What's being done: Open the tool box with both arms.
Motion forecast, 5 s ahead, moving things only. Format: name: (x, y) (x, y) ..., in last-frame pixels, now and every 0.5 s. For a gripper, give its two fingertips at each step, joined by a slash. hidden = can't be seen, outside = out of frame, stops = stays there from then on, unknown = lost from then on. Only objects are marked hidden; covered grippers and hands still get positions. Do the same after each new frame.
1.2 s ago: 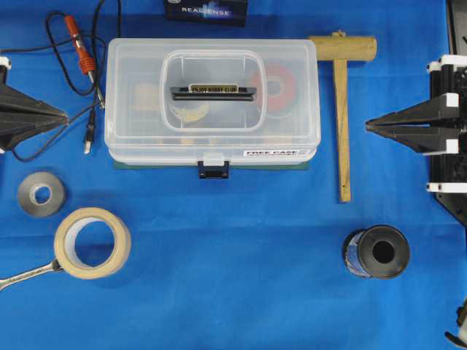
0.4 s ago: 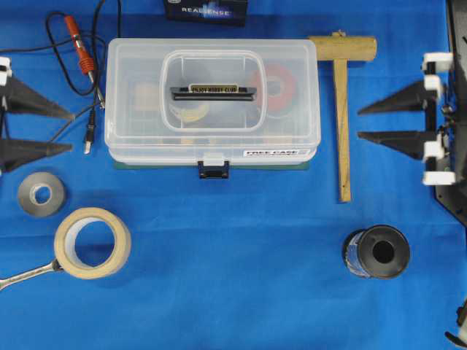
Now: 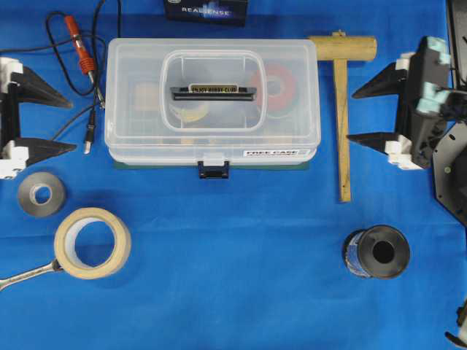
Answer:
clear plastic toolbox lid: (212, 96) (212, 96) (212, 92) (212, 87) (212, 81) (212, 63) (212, 40) (212, 21) (213, 18) stops
robot's left gripper: (75, 97)/(79, 153) (101, 91)/(108, 144) (116, 89)/(122, 141) (112, 79)/(120, 132) (99, 56)/(111, 112) (90, 25)/(108, 81) outside/(103, 39) outside/(91, 0) outside outside (87, 24)/(103, 85)
robot's right gripper: (346, 142)/(357, 93) (324, 134)/(337, 88) (312, 130)/(324, 84) (311, 125)/(324, 79) (317, 111)/(332, 62) (318, 87)/(337, 39) (321, 49)/(347, 2) (328, 11)/outside outside (333, 3)/outside (319, 80)/(338, 29)

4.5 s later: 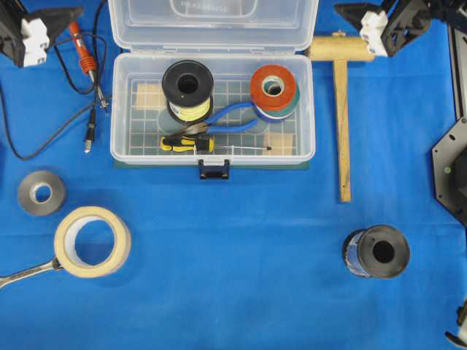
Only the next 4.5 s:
robot's left gripper: outside (88, 26)/(103, 87) (100, 87)/(99, 152) (85, 129)/(75, 191) (72, 135)/(62, 193) (71, 138)/(61, 195) (66, 139)/(56, 196) stops
robot's right gripper: (332, 5)/outside (319, 83)/(337, 32) (317, 144)/(323, 89) (336, 180)/(336, 127) (359, 185)/(358, 135) stops

